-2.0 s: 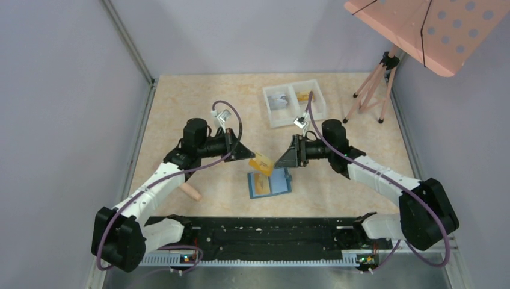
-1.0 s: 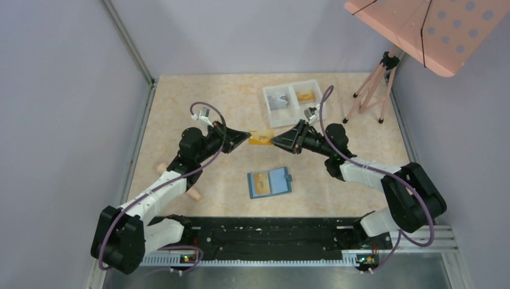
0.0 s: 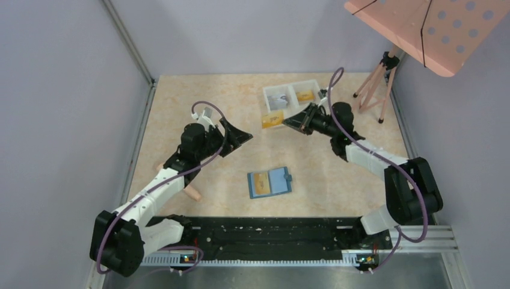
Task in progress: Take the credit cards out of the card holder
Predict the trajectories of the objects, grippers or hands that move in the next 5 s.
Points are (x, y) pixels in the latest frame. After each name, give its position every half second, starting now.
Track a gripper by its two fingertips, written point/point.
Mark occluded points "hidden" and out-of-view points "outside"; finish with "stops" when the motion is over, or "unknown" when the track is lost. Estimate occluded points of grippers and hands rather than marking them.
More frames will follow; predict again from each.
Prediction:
first gold credit card: (273, 120) (285, 110) (298, 100) (306, 94) stops
robot's left gripper: (241, 144)/(251, 135) (223, 150)/(241, 146) (214, 150)/(234, 149) (211, 149)/(232, 148) (212, 149)/(232, 149) (212, 149)/(233, 149) (213, 150)/(233, 149) (213, 156)/(234, 154) (222, 169)/(240, 165) (237, 182)/(248, 177) (250, 179)/(251, 179)
robot's right gripper: (284, 121)/(284, 121) (316, 101)/(316, 101) (315, 94)/(315, 94) (311, 93)/(311, 93) (312, 94)/(312, 94) (311, 92)/(314, 93) (311, 92)/(315, 93) (307, 100)/(310, 101) (300, 111)/(306, 112) (283, 149)/(289, 150) (266, 173)/(270, 173)

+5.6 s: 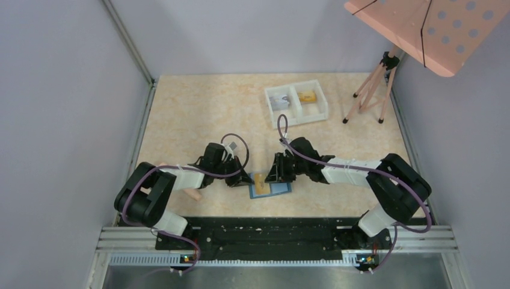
second gold credit card: (261, 184) (262, 184) (263, 184) (263, 184) (264, 184) (266, 184) (270, 183) (278, 181) (279, 176) (273, 179) (269, 181)
robot's left gripper: (254, 183)/(254, 183) (255, 184)/(255, 184) (255, 184)/(255, 184) (255, 184)/(256, 184) (256, 185)/(256, 185) (256, 185)/(256, 185) (256, 185)/(256, 185) (255, 185)/(256, 185) (249, 171)/(258, 168) (250, 168)/(260, 167) (260, 168)/(267, 168)
robot's right gripper: (266, 181)/(270, 181) (267, 182)/(271, 183) (266, 183)/(270, 183) (269, 185)/(269, 185) (271, 185)/(271, 185) (274, 184)/(274, 184) (277, 182)/(277, 182) (284, 179)/(284, 179) (285, 172)/(285, 172) (280, 175)/(280, 175) (276, 176)/(276, 176)

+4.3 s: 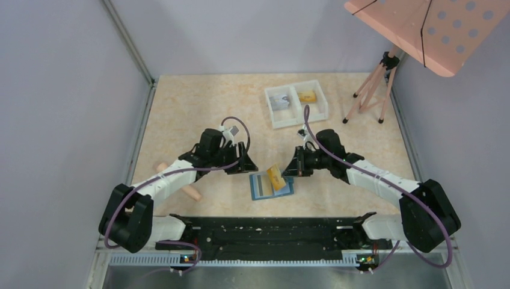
second gold credit card: (276, 178) (269, 180) (268, 181) (267, 170) (261, 153) (259, 147) (258, 145) (264, 145) (292, 117) (309, 100) (309, 98)
robot's left gripper: (249, 171)/(258, 169) (256, 168)/(264, 168) (266, 170)/(266, 170) (265, 162)/(265, 162) (252, 144)/(252, 144) (250, 141)/(250, 141) (249, 139)/(249, 139) (243, 152)/(253, 141) (229, 153)/(246, 147) (215, 152)/(236, 152) (212, 153)/(234, 153)
robot's right gripper: (282, 175)/(282, 175) (276, 176)/(276, 176) (275, 175)/(275, 175) (275, 163)/(278, 164) (276, 155)/(277, 156) (270, 154)/(271, 155) (269, 151)/(269, 151) (273, 151)/(273, 151) (298, 122)/(298, 122) (316, 99)/(316, 99) (315, 100)/(315, 100)

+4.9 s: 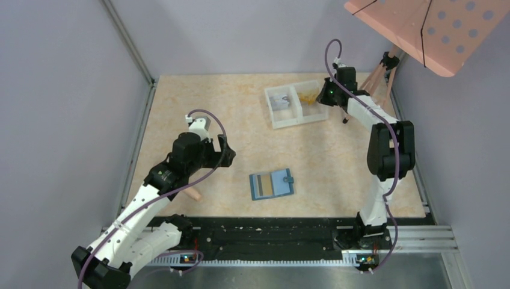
robot's right gripper: (317, 99)/(317, 99) (312, 98)/(312, 98) (314, 99)/(314, 99) (314, 94)/(314, 94) (314, 92)/(316, 93) (315, 93)/(318, 94) (315, 96)/(318, 97) (311, 106)/(313, 106) (300, 112)/(302, 112) (305, 111)/(307, 111) (307, 107)/(309, 107)

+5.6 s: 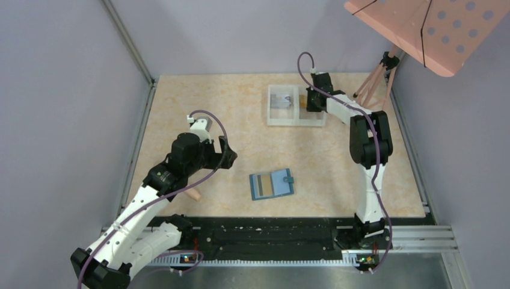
robot's left gripper: (214, 153)/(235, 155) (214, 153)/(235, 155) (215, 153)/(236, 155) (215, 153)/(236, 155) (215, 153)/(236, 155) (213, 157)/(234, 157) (228, 169)/(246, 167) (230, 178)/(246, 175) (210, 164)/(228, 161) (204, 166)/(222, 161) (204, 167)/(222, 163)
robot's right gripper: (307, 109)/(308, 109) (307, 111)/(308, 111) (308, 107)/(308, 107) (308, 108)/(309, 108) (308, 105)/(309, 105) (307, 105)/(309, 105) (308, 109)/(311, 109) (276, 159)/(282, 158) (256, 182)/(269, 178) (255, 188)/(268, 184) (258, 189)/(269, 186)

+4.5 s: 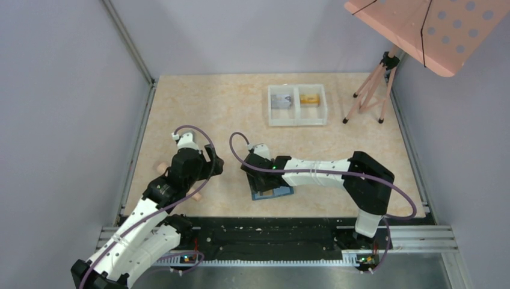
robot's left gripper: (204, 166)/(222, 161) (205, 167)/(222, 163) (206, 169)/(223, 164) (211, 172)/(228, 167) (210, 171)/(227, 166) (210, 171)/(227, 166) (210, 172)/(227, 167) (215, 176)/(231, 171) (219, 178)/(235, 173) (214, 174)/(229, 168) (213, 174)/(228, 168)

